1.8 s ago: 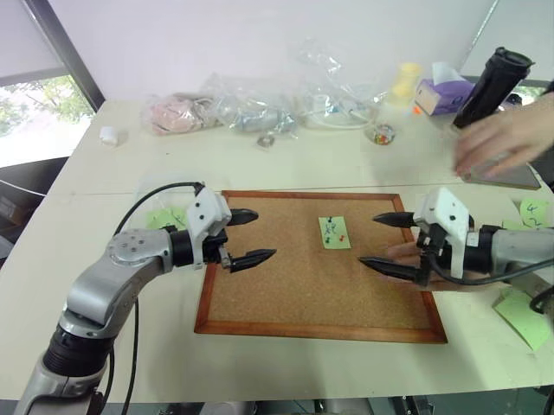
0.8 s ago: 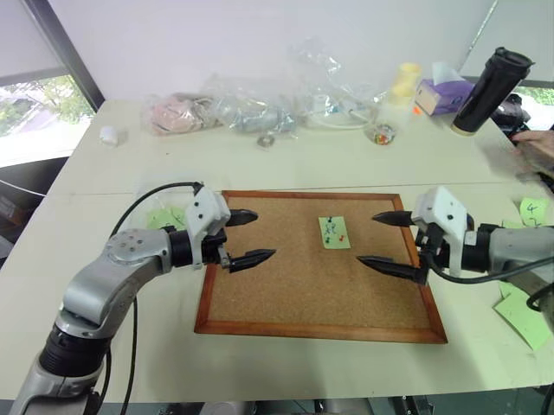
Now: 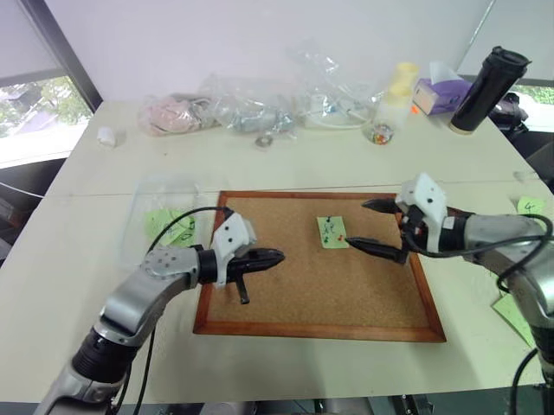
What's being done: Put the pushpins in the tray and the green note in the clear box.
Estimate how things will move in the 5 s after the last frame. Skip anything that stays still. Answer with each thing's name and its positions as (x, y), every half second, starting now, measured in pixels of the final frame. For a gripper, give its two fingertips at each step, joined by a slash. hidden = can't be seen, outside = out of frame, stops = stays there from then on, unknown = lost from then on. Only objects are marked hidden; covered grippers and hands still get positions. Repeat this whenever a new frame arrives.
blue pushpin: (329, 220) hidden (330, 220) (374, 214) (419, 209) (448, 212) (445, 219) (442, 225) (444, 225) hidden hidden
left gripper: (283, 254)/(285, 258) (285, 265)/(287, 267) (284, 265)/(286, 267) (283, 266)/(285, 269) (283, 267)/(284, 270) stops
right gripper: (361, 204)/(345, 239) (344, 199)/(319, 220) (336, 209)/(322, 224) (378, 207)/(370, 217) (420, 204)/(417, 210) (447, 209)/(447, 213) (443, 217)/(442, 220) (443, 223)/(432, 227) (450, 206)/(427, 211) (383, 217)/(367, 232) (357, 227)/(347, 239)

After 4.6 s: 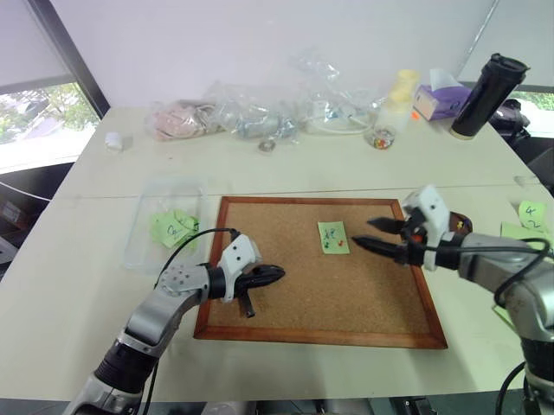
red pushpin: (340, 244) (340, 243) (339, 243) (339, 242) (398, 195) (461, 218) (456, 224) (455, 224) (454, 224) hidden (456, 225)
right gripper: (366, 221)/(351, 238) (355, 229)/(345, 240) (344, 237)/(339, 242) (338, 240)/(337, 242) (397, 194)/(396, 195) (460, 215)/(460, 219) (455, 223)/(454, 226) (457, 229)/(443, 230) (458, 226)/(436, 226) (433, 205)/(413, 213) (352, 223)/(339, 237)

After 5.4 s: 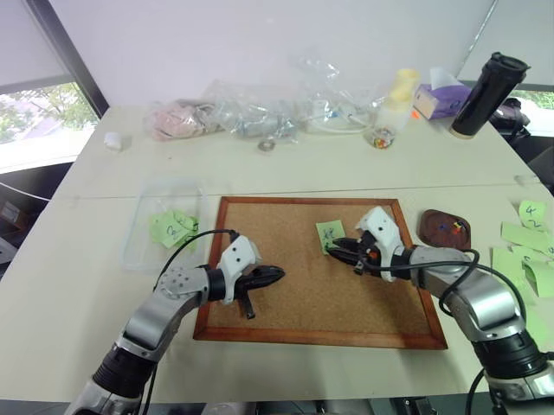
green pushpin: (326, 246) (326, 246) (326, 230) (326, 231) (324, 232) (321, 229) (320, 227) (434, 180) (448, 213) (438, 216) (435, 217)
green note: (332, 237) (332, 237) (330, 221) (327, 220) (324, 220) (323, 217) (316, 218) (297, 258) (299, 261) (298, 262) (294, 254)
left gripper: (284, 271)/(286, 273) (283, 271)/(285, 273) (283, 271)/(285, 273) (284, 237)/(296, 247) (297, 207)/(308, 219) (316, 205)/(315, 209) (310, 207)/(310, 210) (297, 250)/(298, 252) (299, 252)/(299, 253) (298, 252)/(298, 253) (294, 244)/(294, 245)
right gripper: (332, 241)/(325, 250) (325, 243)/(323, 247) (324, 228)/(324, 230) (324, 228)/(323, 232) (322, 230)/(321, 234) (319, 226)/(318, 231) (319, 224)/(318, 228) (432, 178)/(432, 181) (447, 211)/(447, 214) (438, 215)/(436, 218) (422, 214)/(414, 226)

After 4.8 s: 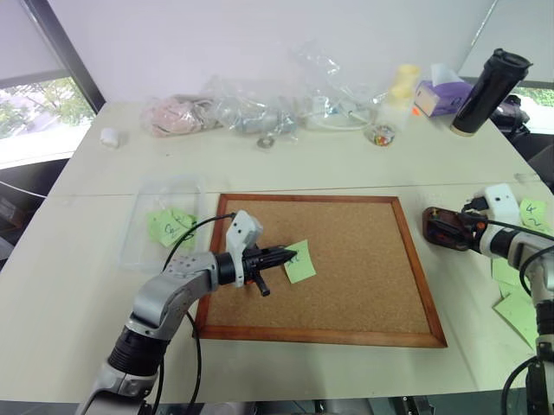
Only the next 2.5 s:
green note: (298, 262) (289, 241) (281, 220) (219, 179) (160, 209) (164, 224)
left gripper: (297, 252)/(297, 253) (289, 231)/(289, 233) (280, 211)/(281, 214) (216, 173)/(217, 176) (160, 196)/(166, 203) (165, 187)/(193, 209)
right gripper: (437, 214)/(429, 222) (400, 215)/(391, 233) (363, 217)/(352, 243) (336, 218)/(327, 247) (338, 213)/(328, 242) (353, 215)/(343, 243)

